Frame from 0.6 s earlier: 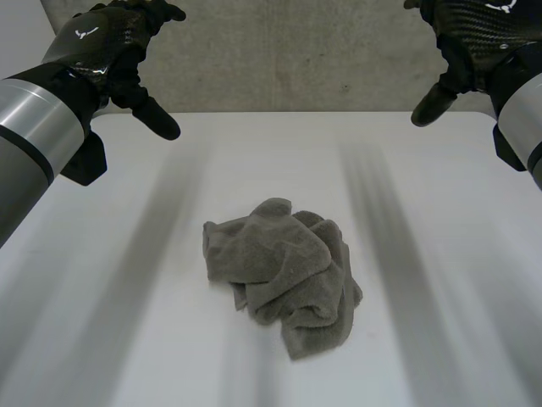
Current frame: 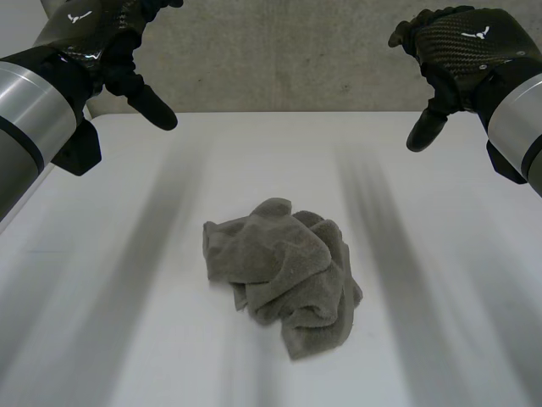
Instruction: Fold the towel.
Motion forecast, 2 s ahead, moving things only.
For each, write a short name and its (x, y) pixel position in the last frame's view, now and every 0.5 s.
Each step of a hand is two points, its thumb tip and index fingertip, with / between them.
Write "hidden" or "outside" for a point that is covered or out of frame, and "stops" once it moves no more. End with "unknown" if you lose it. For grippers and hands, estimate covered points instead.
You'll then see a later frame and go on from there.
gray terry towel: (286, 270) (286, 270) (286, 270) (286, 270) (278, 195)
left robot hand: (172, 125)/(180, 3) (177, 133)/(187, 14) (190, 163)/(207, 54) (224, 250)/(263, 168) (232, 170)/(241, 128)
right robot hand: (412, 147)/(391, 43) (392, 175)/(360, 81) (386, 187)/(348, 98) (383, 247)/(336, 177) (373, 141)/(355, 109)

